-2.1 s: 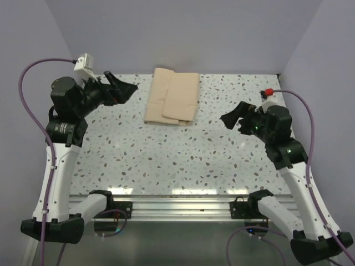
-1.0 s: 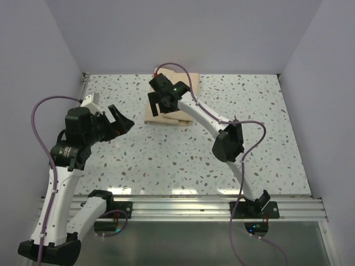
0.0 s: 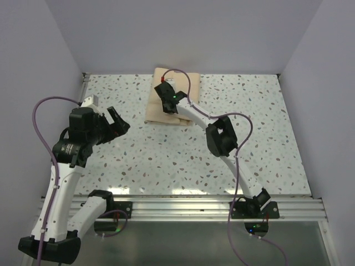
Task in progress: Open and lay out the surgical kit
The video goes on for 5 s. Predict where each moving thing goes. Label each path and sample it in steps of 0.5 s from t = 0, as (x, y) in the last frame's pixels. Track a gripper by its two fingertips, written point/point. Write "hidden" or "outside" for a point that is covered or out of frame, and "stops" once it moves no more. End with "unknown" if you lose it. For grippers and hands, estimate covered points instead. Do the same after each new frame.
beige wrap cloth: (173, 98) (177, 99) (185, 99) (194, 101) (194, 101) (190, 101) (179, 100) (171, 104) stops
robot's left gripper: (111, 133)/(129, 125) (115, 127)/(132, 119) (125, 117)/(144, 112) (170, 105)/(187, 106) (173, 118)/(182, 120) (177, 117)/(177, 117) (107, 111)/(121, 104) (111, 136)/(128, 127) (108, 144)/(126, 135) (108, 144)/(125, 136) (107, 146)/(124, 139)
robot's right gripper: (170, 109)/(171, 109) (182, 102)/(182, 102) (226, 102)/(229, 102) (248, 107)/(265, 113) (246, 100)/(263, 107) (243, 101)/(260, 108) (225, 86)/(240, 92) (214, 83)/(228, 89) (210, 80)/(221, 86) (209, 80)/(215, 83) (212, 82)/(217, 84)

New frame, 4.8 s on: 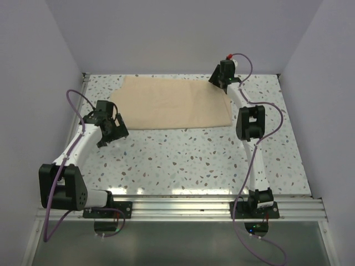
beige wrap cloth: (171, 104) (171, 104) (171, 104) (170, 104) (171, 121) (172, 144) stops
steel instrument tray: hidden hidden hidden (174, 105) (175, 109) (176, 114) stops
robot's left gripper: (107, 144)/(125, 137) (106, 148)/(124, 141) (103, 146)/(121, 137) (94, 140)/(114, 130) (94, 147)/(114, 137) (95, 147)/(115, 136) (115, 119)/(133, 111) (135, 106)/(152, 102) (129, 121)/(147, 117) (129, 123)/(147, 119) (129, 123)/(147, 120)
robot's right gripper: (209, 80)/(214, 83) (215, 85)/(216, 85) (216, 86)/(216, 86) (199, 86)/(199, 86) (219, 156)/(219, 156) (222, 156)/(243, 160) (194, 113)/(213, 113) (175, 102)/(186, 101) (175, 104)/(181, 104) (184, 105)/(188, 105) (182, 103)/(186, 103)

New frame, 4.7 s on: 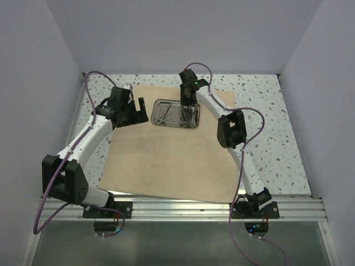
steel scalpel handle: (183, 116) (182, 115) (181, 115) (178, 118) (174, 126) (172, 127) (173, 128) (173, 129) stops
steel scalpel handle: (187, 116) (186, 115) (185, 114) (185, 114) (183, 114) (182, 114) stops
robot's left gripper: (130, 123)/(148, 120) (129, 123)/(147, 120) (129, 124)/(147, 120) (128, 124)/(146, 121) (127, 124)/(145, 121) (127, 125)/(145, 122) (127, 122)/(146, 119) (127, 122)/(145, 119) (127, 123)/(145, 120) (125, 127)/(143, 124) (119, 129)/(138, 125)
robot's right gripper: (183, 105)/(187, 105) (181, 102)/(185, 102) (178, 100)/(181, 100) (180, 104)/(182, 104) (181, 104)/(181, 104) (181, 103)/(181, 103) (182, 85)/(182, 85) (174, 95)/(184, 95) (173, 102)/(181, 102) (173, 104)/(179, 104) (176, 104)/(179, 103)

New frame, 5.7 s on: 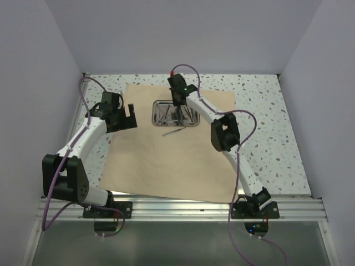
steel scalpel handle: (174, 131) (174, 131) (174, 131) (174, 131) (174, 131) (174, 131) (174, 131) (174, 131) (175, 133) (174, 137) (179, 139)
steel scalpel handle: (180, 115) (191, 121) (203, 134) (203, 162) (200, 172) (199, 175) (199, 175) (199, 175) (200, 175) stops
robot's left gripper: (118, 130)/(136, 126) (118, 123)/(136, 119) (125, 119)/(142, 116) (148, 114)/(166, 114) (157, 114)/(175, 115) (162, 119)/(177, 124) (167, 127)/(176, 132) (171, 130)/(177, 133) (173, 132)/(175, 133) (175, 135)/(175, 135) (178, 138)/(178, 138)
robot's right gripper: (179, 104)/(179, 104) (183, 94)/(183, 94) (202, 118)/(202, 118) (206, 153)/(206, 153) (194, 156)/(206, 158) (197, 140)/(213, 140) (209, 139)/(225, 139) (213, 138)/(230, 138) (217, 136)/(233, 137) stops

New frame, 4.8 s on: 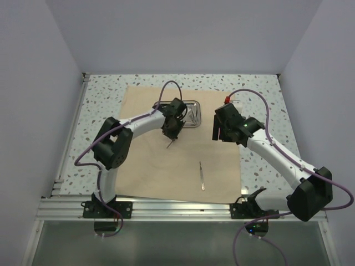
steel scalpel handle: (174, 140) (186, 139) hidden hidden (204, 176) stops
robot's left gripper: (174, 140)/(174, 140) (188, 142)/(188, 142) (202, 159)/(202, 159) (197, 175)/(207, 174) (192, 149)/(210, 148) (131, 158)/(150, 155) (125, 155)/(146, 152) (134, 142)/(158, 142) (136, 136)/(159, 136) (135, 133)/(158, 134) (133, 133)/(156, 134)
robot's right gripper: (217, 136)/(232, 137) (215, 131)/(229, 133) (219, 129)/(233, 132) (224, 136)/(237, 139) (214, 127)/(229, 130) (167, 103)/(182, 104) (172, 114)/(185, 114) (178, 121)/(190, 119) (175, 118)/(185, 117) (176, 121)/(185, 120) (179, 123)/(184, 122)

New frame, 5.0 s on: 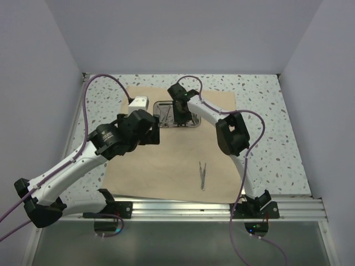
steel scalpel handle: (178, 122) (178, 122) (180, 122) (190, 128) (205, 161) (203, 177) stops
robot's left gripper: (133, 133)/(156, 134) (133, 132)/(156, 133) (133, 132)/(156, 134) (133, 128)/(155, 131) (138, 121)/(159, 124) (137, 121)/(158, 124) (136, 122)/(158, 125) (153, 117)/(171, 122) (167, 108)/(176, 110) (165, 110)/(171, 111) (169, 110)/(171, 110)
robot's right gripper: (178, 123)/(184, 122) (181, 122)/(181, 122) (181, 120)/(181, 120) (192, 122)/(192, 122) (205, 167)/(205, 167) (201, 179)/(201, 179) (200, 176)/(214, 178) (197, 147)/(214, 146) (205, 147)/(221, 145) (205, 148)/(220, 145) (206, 145)/(222, 143)

